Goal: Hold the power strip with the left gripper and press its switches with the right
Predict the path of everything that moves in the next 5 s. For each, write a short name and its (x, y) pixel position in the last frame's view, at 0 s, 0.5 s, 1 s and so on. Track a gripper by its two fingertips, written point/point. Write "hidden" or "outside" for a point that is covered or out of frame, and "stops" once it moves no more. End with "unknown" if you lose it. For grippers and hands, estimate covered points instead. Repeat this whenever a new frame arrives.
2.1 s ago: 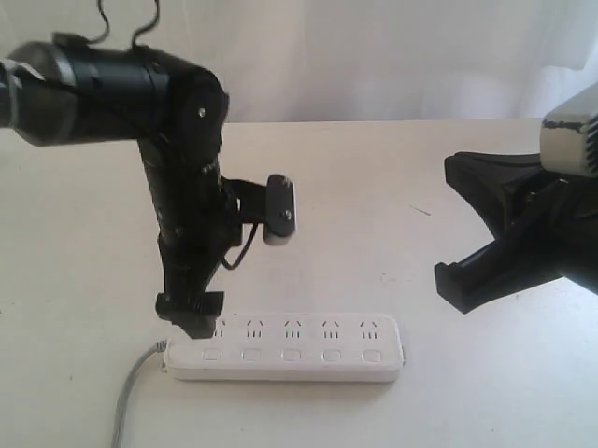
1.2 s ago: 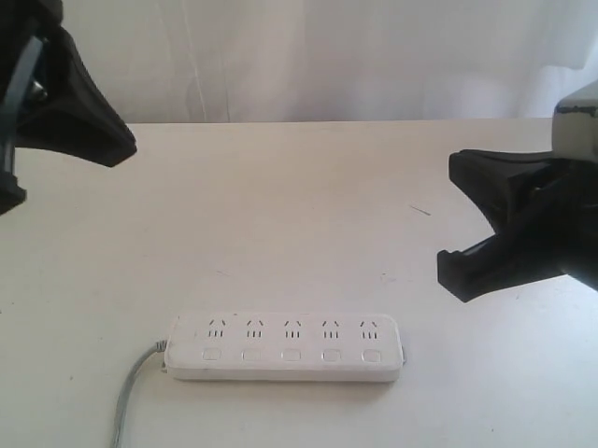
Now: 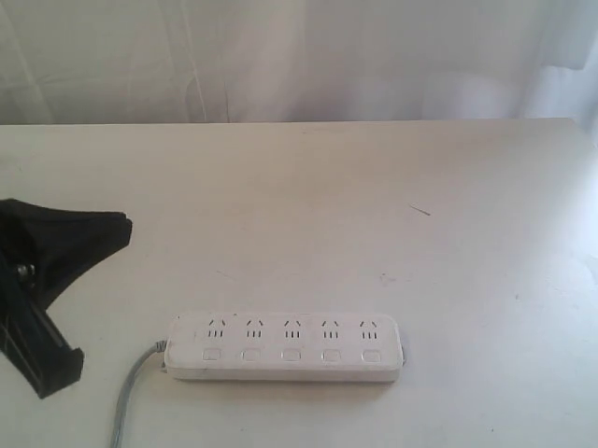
robot's left gripper: (72, 119)/(77, 122) (78, 193)/(82, 196) (63, 204)/(67, 207) (17, 209)/(21, 213) (23, 222)/(27, 225) (23, 222)/(27, 226) (25, 224)/(29, 228) (25, 225)/(29, 229) (29, 230)/(32, 234) outside outside

